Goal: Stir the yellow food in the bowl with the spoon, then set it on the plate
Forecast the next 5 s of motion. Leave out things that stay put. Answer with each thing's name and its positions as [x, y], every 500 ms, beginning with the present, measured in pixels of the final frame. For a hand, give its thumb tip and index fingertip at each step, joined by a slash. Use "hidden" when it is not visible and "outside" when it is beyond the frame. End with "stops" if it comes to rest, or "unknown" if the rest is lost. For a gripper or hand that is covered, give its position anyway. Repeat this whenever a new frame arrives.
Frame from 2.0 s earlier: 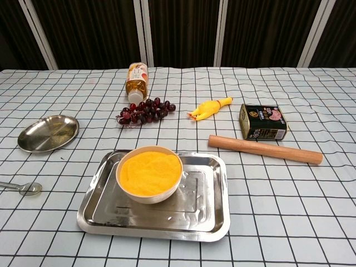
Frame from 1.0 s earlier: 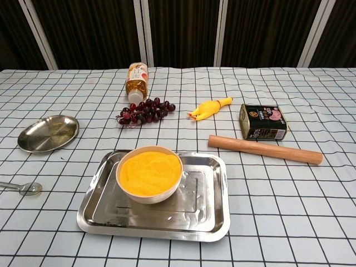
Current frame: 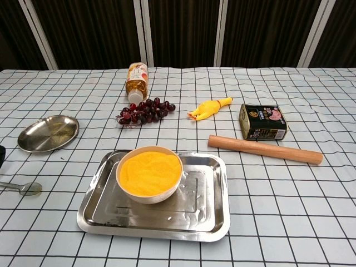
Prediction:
clear plastic spoon: [20, 187] [20, 187] [21, 187] [22, 186] [23, 173] [42, 152] [95, 148] [131, 159] [138, 164] stops
five-fingered robot hand: outside [0, 186]/[1, 178] [0, 186]/[2, 179] [1, 184]/[3, 178] [2, 171]/[5, 165] [22, 150]/[25, 144] [75, 143]/[77, 137] [107, 156]/[114, 142] [101, 153]/[113, 131] [86, 133]/[95, 120] [106, 145]/[114, 137]

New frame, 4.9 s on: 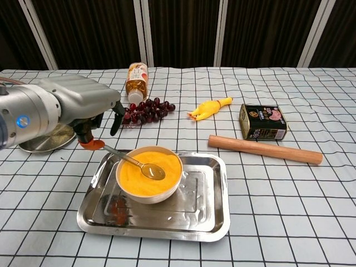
clear plastic spoon: [138, 164] [138, 164] [138, 164] [138, 164] [138, 163] [138, 163] [137, 158] [138, 147] [143, 138] [145, 135] [145, 141]
five-fingered robot hand: [105, 144]/[112, 135] [112, 151]/[119, 143] [117, 158]/[122, 151] [116, 159]/[120, 153] [117, 157]/[120, 153] [118, 156]/[121, 152] [118, 149]/[120, 145] [121, 132]/[125, 127] [134, 118]/[141, 115] [139, 116]/[147, 113] [140, 123]/[148, 120]

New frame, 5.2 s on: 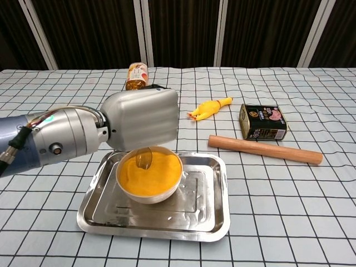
clear plastic spoon: [145, 145] [157, 150] [147, 137] [147, 134] [153, 147] [155, 149] [150, 144] [150, 152] [146, 153] [146, 143] [156, 147]
five-fingered robot hand: [140, 126]/[148, 123] [152, 131]/[160, 128] [143, 116]/[151, 113] [142, 115]/[150, 112] [149, 129]/[157, 126] [151, 130]/[159, 127] [146, 122]/[154, 119] [145, 130]/[153, 128] [141, 133]/[149, 130] [140, 122]/[148, 119] [151, 125]/[159, 122]

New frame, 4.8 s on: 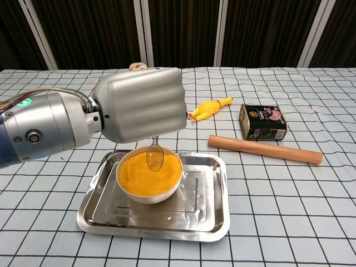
clear plastic spoon: [155, 142] [156, 152] [147, 150] [144, 138] [147, 139] [150, 150] [158, 150] [145, 146] [145, 147] [152, 146] [151, 141]
five-fingered robot hand: [149, 119]/[157, 116] [150, 131]/[158, 128] [140, 129]/[148, 126] [137, 117]/[144, 114] [141, 119]/[149, 116] [145, 131]/[152, 129] [153, 127]/[161, 125] [140, 125]/[148, 122] [143, 128]/[151, 126] [152, 127]/[160, 126] [151, 122]/[159, 121]

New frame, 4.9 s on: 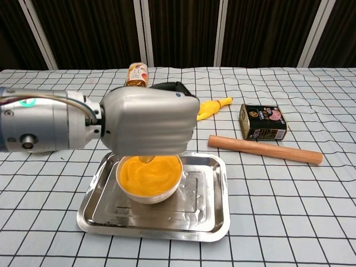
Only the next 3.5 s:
clear plastic spoon: [154, 142] [142, 134] [83, 116] [30, 109] [33, 117] [34, 123] [35, 128] [36, 135]
five-fingered robot hand: [154, 125]/[162, 123] [140, 113]/[147, 111] [71, 100]/[76, 97] [11, 97]/[14, 94] [16, 109]/[19, 105] [15, 120]/[19, 111] [10, 125]/[14, 108] outside

